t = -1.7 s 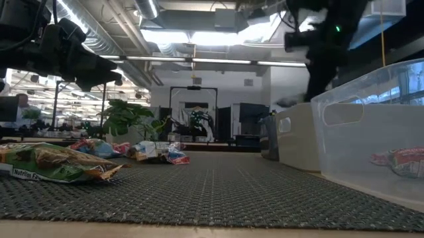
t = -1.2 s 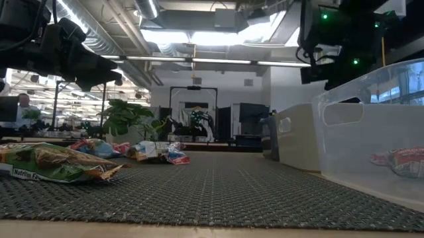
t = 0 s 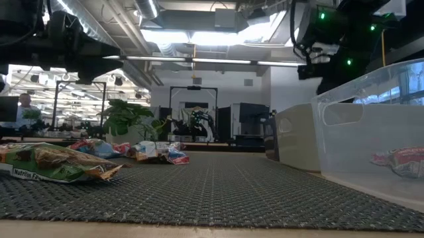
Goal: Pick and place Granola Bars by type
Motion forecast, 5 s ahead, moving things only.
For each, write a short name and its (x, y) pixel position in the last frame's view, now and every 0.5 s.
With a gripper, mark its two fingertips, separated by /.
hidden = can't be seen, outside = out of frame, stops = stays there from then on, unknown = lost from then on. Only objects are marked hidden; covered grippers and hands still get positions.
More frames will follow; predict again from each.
blue and red granola bar: (166, 147) (166, 147) (166, 147) (166, 147) (166, 147) (181, 123) (207, 84) (233, 45) (240, 26) (238, 21) (238, 20)
robot's left gripper: (123, 66)/(121, 54) (126, 82)/(125, 72) (156, 88)/(164, 83) (173, 128)/(186, 128) (166, 153)/(181, 155) (171, 152)/(178, 153) (199, 121)/(203, 120) (245, 46)/(247, 43) (251, 22)/(254, 18) (251, 18)/(254, 14) (251, 17)/(254, 13)
robot's right gripper: (321, 131)/(324, 127) (291, 50)/(288, 57) (274, 61)/(275, 66) (279, 70)/(279, 75) (282, 73)/(282, 77) (282, 73)/(282, 77) (280, 59)/(275, 66) (260, 54)/(253, 62) (252, 34)/(243, 45) (238, 22)/(231, 33) (237, 17)/(229, 29)

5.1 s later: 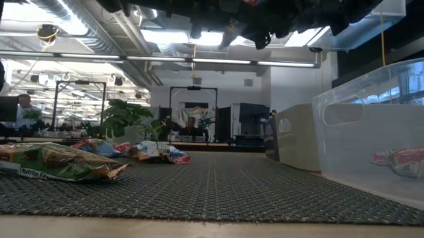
blue and red granola bar: (238, 20) (239, 22) (248, 30) (289, 39) (374, 46) (383, 97) (392, 147) (398, 159) (403, 162) (407, 164) (407, 164)
robot's left gripper: (251, 17)/(254, 13) (251, 17)/(254, 13) (242, 22)/(249, 17) (208, 58)/(215, 56) (206, 66)/(210, 60) (206, 65)/(208, 54) (210, 62)/(211, 48) (194, 36)/outside (131, 77)/(94, 40) (91, 148)/(36, 140) (84, 178)/(40, 187)
robot's right gripper: (236, 17)/(229, 28) (235, 22)/(232, 27) (236, 39)/(234, 42) (284, 54)/(281, 59) (414, 52)/(401, 63) outside outside outside outside/(413, 112) outside/(406, 109) outside/(405, 108)

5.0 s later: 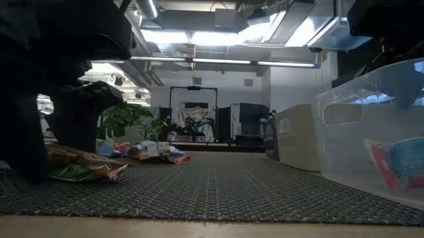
green granola bar: (56, 162) (56, 162) (79, 111) (168, 33) hidden hidden (241, 3) (244, 5) (244, 7) (242, 17) (306, 63)
robot's left gripper: (84, 178)/(40, 187) (75, 176)/(54, 180) (115, 115)/(109, 113) outside outside outside outside outside outside outside (186, 46)/(188, 44)
robot's right gripper: outside/(405, 108) outside/(404, 107) (358, 28)/(328, 50) outside outside outside outside outside outside outside/(228, 2) (313, 75)/(310, 79)

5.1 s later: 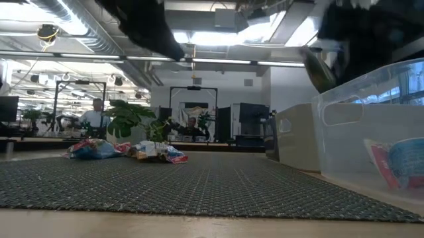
green granola bar: (322, 74) (333, 91) hidden hidden hidden hidden hidden hidden hidden hidden hidden
pale blue granola bar: (86, 149) (86, 149) (86, 149) (85, 149) (82, 149) (79, 149) (86, 142) (133, 114) (172, 80) (192, 49) (211, 19)
robot's left gripper: (180, 60)/(183, 57) (140, 96)/(145, 94) (116, 124)/(123, 124) (102, 127)/(111, 128) (91, 143)/(102, 145) (86, 153)/(96, 154) (93, 152)/(96, 153) (144, 118)/(147, 117) (216, 39)/(217, 36) (225, 11)/(225, 6) (225, 11)/(226, 7)
robot's right gripper: (333, 96)/(329, 99) (361, 122)/(359, 124) (371, 134)/(368, 135) (375, 134)/(367, 136) (373, 133)/(365, 136) (373, 133)/(365, 136) (363, 123)/(357, 127) (322, 86)/(315, 93) (280, 27)/(272, 39) (242, 9)/(238, 21) (233, 26)/(230, 39)

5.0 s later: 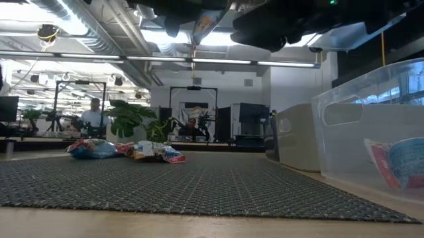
pale blue granola bar: (211, 19) (211, 16) (214, 10) (214, 13) (214, 14) (222, 22) (251, 45) (292, 77) (313, 94) (326, 104) hidden
robot's left gripper: (225, 11)/(226, 7) (225, 8)/(226, 4) outside outside outside (229, 1)/outside (214, 42)/(215, 31) (187, 80)/(188, 72) (155, 107)/(156, 102) (116, 122)/(126, 121) (104, 146)/(114, 149)
robot's right gripper: (233, 26)/(230, 39) (228, 5)/(223, 27) outside/(211, 17) (201, 0)/(197, 20) (200, 6)/(198, 17) (202, 18)/(200, 27) (239, 63)/(236, 69) (300, 101)/(296, 106) (363, 136)/(357, 138) (359, 134)/(353, 137) (362, 133)/(352, 138)

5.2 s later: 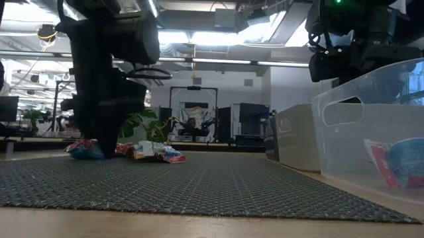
blue and red granola bar: (99, 149) (102, 146) (121, 129) (176, 84) (217, 43) (222, 34) (226, 26) (229, 26) (237, 36) (286, 55) (382, 66)
robot's left gripper: (101, 154)/(110, 157) (107, 155)/(109, 156) (126, 135)/(128, 136) (189, 87)/(190, 86) (229, 39)/(231, 37) (238, 21)/(240, 19) (240, 17)/(241, 15) (237, 22)/(240, 18) (225, 42)/(230, 38) (205, 72)/(210, 69) (181, 96)/(184, 94)
robot's right gripper: (361, 133)/(352, 138) (360, 133)/(352, 138) (339, 116)/(332, 124) (270, 71)/(263, 79) (253, 39)/(244, 49) outside/(231, 10) outside/(231, 5) outside/(232, 6) (237, 11)/(235, 17) (264, 46)/(259, 52) (369, 45)/(357, 58)

